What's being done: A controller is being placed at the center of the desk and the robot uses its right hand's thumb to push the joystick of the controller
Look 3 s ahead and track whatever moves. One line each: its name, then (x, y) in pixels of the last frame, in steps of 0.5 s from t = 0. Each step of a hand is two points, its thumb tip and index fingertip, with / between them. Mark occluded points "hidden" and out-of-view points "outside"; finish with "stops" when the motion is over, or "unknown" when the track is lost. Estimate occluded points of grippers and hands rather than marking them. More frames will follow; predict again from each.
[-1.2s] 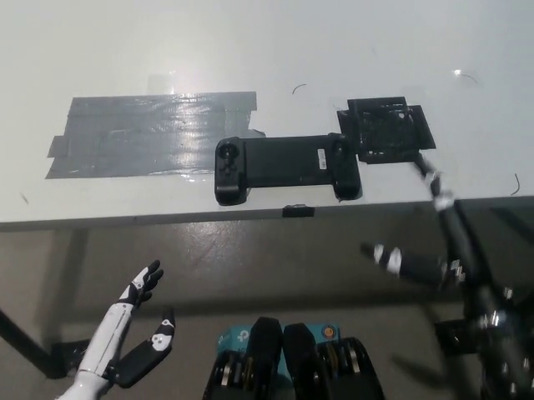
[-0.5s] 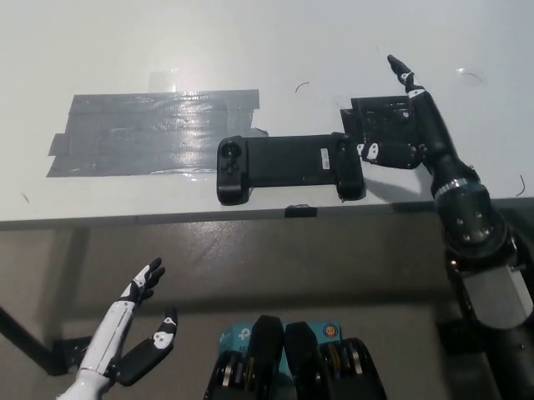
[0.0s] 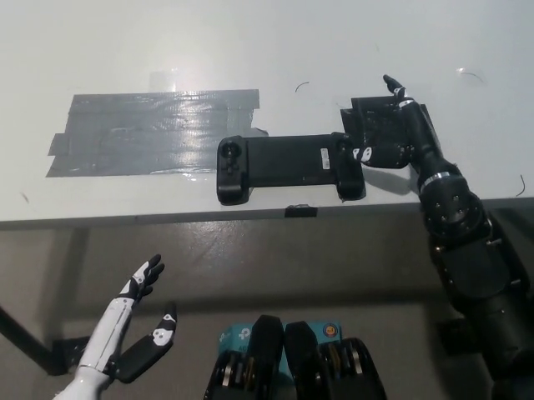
left robot hand: (171, 302)/(159, 255) (172, 300)/(159, 253) (172, 298)/(159, 251) (172, 295)/(159, 248) (172, 291)/(159, 245) (173, 291)/(159, 244) (171, 284)/(158, 238)
right robot hand: (343, 152)/(385, 76) (338, 148)/(383, 79) (338, 141)/(383, 81) (340, 134)/(381, 82) (338, 104)/(388, 45) (335, 60)/(412, 0) (352, 193)/(427, 95)

